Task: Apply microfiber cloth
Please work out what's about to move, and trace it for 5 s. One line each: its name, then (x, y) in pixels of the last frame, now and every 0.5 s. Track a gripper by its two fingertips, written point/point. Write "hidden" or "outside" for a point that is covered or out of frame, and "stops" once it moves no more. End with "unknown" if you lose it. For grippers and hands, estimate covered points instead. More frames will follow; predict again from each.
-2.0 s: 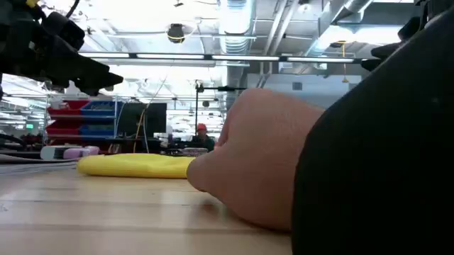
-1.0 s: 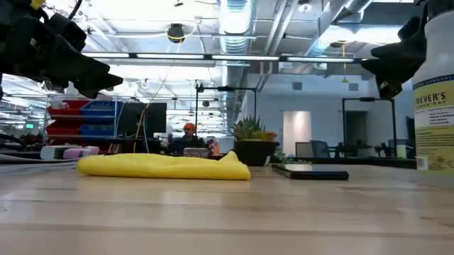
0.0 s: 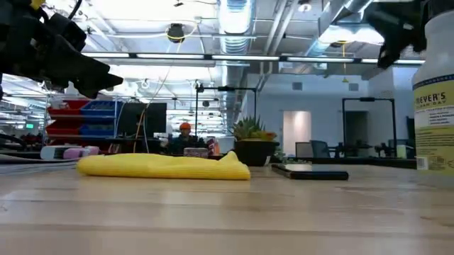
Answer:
black smartphone: (310, 171) (310, 171) (310, 171) (310, 171) (310, 171) (310, 171) (307, 172) (301, 172) (299, 171) (310, 165) (320, 158)
yellow microfiber cloth: (164, 166) (164, 166) (164, 166) (164, 166) (164, 166) (164, 166) (164, 166) (164, 166) (168, 167) (187, 167) (205, 167)
left gripper: (123, 79)/(110, 67) (123, 80)/(111, 67) (123, 79)/(111, 67) (123, 80)/(113, 62) (124, 87)/(115, 68) (150, 85)/(142, 79) (186, 103)/(178, 102) (224, 137)/(216, 133) (257, 165)/(250, 158) (270, 166)/(264, 160) (284, 167)/(278, 162)
right gripper: (362, 18)/(368, 6) outside outside (275, 94)/(268, 78) (296, 129)/(284, 118) (315, 160)/(299, 150) (319, 169)/(302, 156) (314, 165)/(297, 149) (311, 162)/(294, 142) (311, 159)/(294, 138) (311, 156)/(294, 135)

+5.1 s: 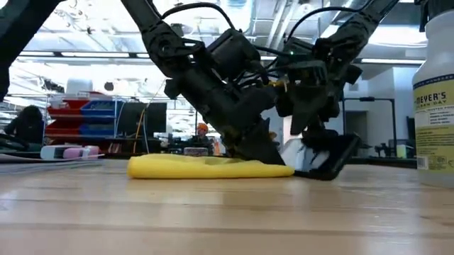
black smartphone: (322, 157) (326, 154) (279, 88) (233, 48) (197, 55) (205, 51) (212, 56) (210, 48) (210, 49) (209, 53) (192, 50)
yellow microfiber cloth: (209, 167) (196, 166) (166, 165) stops
left gripper: (287, 167)/(281, 163) (292, 161)/(287, 149) (239, 43)/(242, 33) (184, 68)/(185, 60) (191, 68)/(190, 58) (183, 74)/(184, 59) (184, 77)/(184, 63) (198, 84)/(198, 68) (209, 80)/(209, 70) (210, 76)/(211, 72) (191, 73)/(192, 68)
right gripper: (311, 155)/(294, 135) (291, 160)/(299, 141) (267, 84)/(276, 76) (224, 41)/(227, 36) (188, 46)/(192, 42) (196, 43)/(199, 39) (205, 49)/(208, 45) (202, 40)/(205, 38) (201, 41)/(204, 39) (202, 47)/(206, 42) (202, 72)/(204, 61)

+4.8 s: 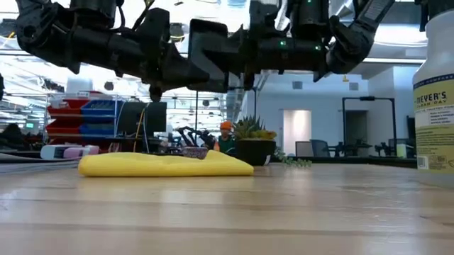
black smartphone: (209, 56) (166, 41) (158, 50) (167, 57) (200, 65) (227, 72) (229, 74) stops
yellow microfiber cloth: (166, 165) (166, 165) (181, 165) (215, 166) (243, 169) stops
left gripper: (209, 79)/(209, 74) (165, 64)/(166, 59) (156, 73)/(156, 68) (164, 79)/(165, 75) (199, 89)/(199, 85) (224, 97)/(225, 93) (227, 99)/(227, 95) stops
right gripper: (202, 51)/(209, 43) (201, 103)/(198, 90) (207, 140)/(205, 130) (228, 155)/(226, 148) (245, 125)/(243, 121) outside outside outside outside outside outside

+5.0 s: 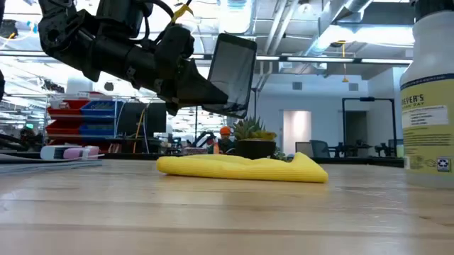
black smartphone: (229, 76) (229, 78) (231, 75) (231, 86) (228, 118) (221, 99) (217, 95) (220, 102) (221, 67) (221, 71) (221, 73)
yellow microfiber cloth: (243, 169) (243, 169) (243, 169) (238, 168) (225, 165) (220, 165) stops
spray bottle with yellow label: (434, 94) (433, 94) (443, 91) (415, 91) (333, 94) (315, 75) (297, 73) (281, 91) (284, 90) (282, 90) (279, 91)
left gripper: (228, 101)/(228, 96) (226, 103)/(227, 98) (228, 100)/(229, 96) (228, 112)/(229, 108) (225, 146)/(227, 141) (218, 126)/(220, 121) (216, 125)/(217, 120) (219, 132)/(220, 127) (223, 94)/(224, 90) (225, 98)/(226, 94) (224, 99)/(225, 95)
right gripper: outside outside outside (381, 12)/(390, 4) (307, 21)/(316, 12) (295, 11)/(305, 5) (283, 2)/(294, 0) (261, 0)/(253, 10) (279, 6)/(262, 14) (268, 0)/(259, 14) (268, 0)/(256, 16)

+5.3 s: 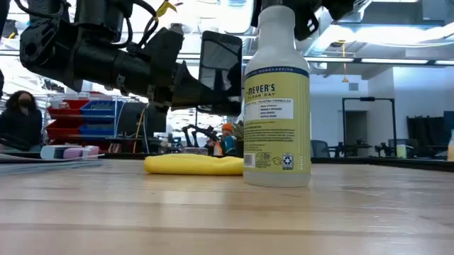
black smartphone: (221, 74) (220, 69) (225, 57) (232, 49) (231, 44) (230, 39) (230, 36) (231, 36) (227, 38) (222, 61) (223, 95)
left gripper: (223, 100)/(224, 96) (223, 94)/(224, 90) (228, 81)/(229, 76) (237, 70)/(237, 66) (236, 64)/(236, 59) (235, 57)/(235, 53) (234, 53)/(235, 49) (235, 54)/(236, 50) (230, 58)/(231, 54) (221, 87)/(222, 83) (217, 123)/(219, 119)
right gripper: (267, 0)/(254, 18) (270, 8)/(253, 20) (259, 2)/(251, 22) (257, 0)/(251, 23) (257, 1)/(250, 23) (256, 2)/(250, 23) (256, 1)/(250, 22) (261, 0)/(255, 18) (274, 2)/(258, 16) (278, 3)/(254, 16) (269, 0)/(254, 16)

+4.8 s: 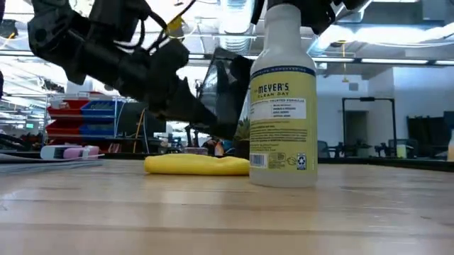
black smartphone: (222, 94) (223, 96) (221, 107) (218, 118) (218, 120) (218, 120) (218, 120) (218, 120) (218, 120) (218, 120) (222, 106)
spray bottle with yellow label: (283, 91) (283, 91) (315, 88) (346, 84) (360, 96) (351, 99) (357, 98) (357, 98) (356, 99) (354, 103) (354, 103)
left gripper: (216, 123)/(218, 118) (219, 125)/(220, 120) (215, 134)/(216, 130) (211, 144)/(212, 139) (211, 145)/(213, 140) (211, 145)/(213, 140) (211, 145)/(213, 140) (211, 145)/(213, 140) (211, 145)/(213, 140) (211, 145)/(213, 140) (214, 135)/(216, 131)
right gripper: (270, 0)/(254, 16) (267, 0)/(254, 16) (296, 7)/(286, 11) (325, 15)/(318, 7) (339, 20)/(337, 10) (340, 16)/(346, 7) outside (333, 132)/(372, 64) (353, 152)/(382, 86) (376, 167)/(398, 115) (333, 92)/(347, 74)

